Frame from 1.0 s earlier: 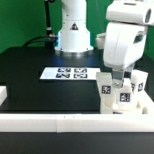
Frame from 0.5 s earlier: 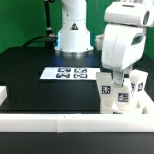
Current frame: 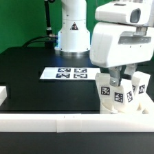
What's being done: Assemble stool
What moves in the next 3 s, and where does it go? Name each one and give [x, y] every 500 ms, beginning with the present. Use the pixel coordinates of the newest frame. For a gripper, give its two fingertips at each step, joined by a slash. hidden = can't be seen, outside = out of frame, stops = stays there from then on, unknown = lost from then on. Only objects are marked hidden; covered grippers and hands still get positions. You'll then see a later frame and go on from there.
white tagged stool leg: [123, 96] [127, 96] [131, 96] [136, 96] [139, 97] stops
white tagged stool leg: [105, 90] [106, 91] [107, 91] [108, 91] [109, 93] stops
white tagged stool leg: [138, 88] [136, 88] [134, 88] [132, 87] [127, 87] [125, 86] [124, 86]
gripper: [117, 85]/[124, 82] [121, 83]/[136, 83] [125, 82]/[141, 84] [134, 81]/[146, 85] [143, 83]/[146, 86] [149, 83]/[144, 86] [147, 78]/[140, 82]

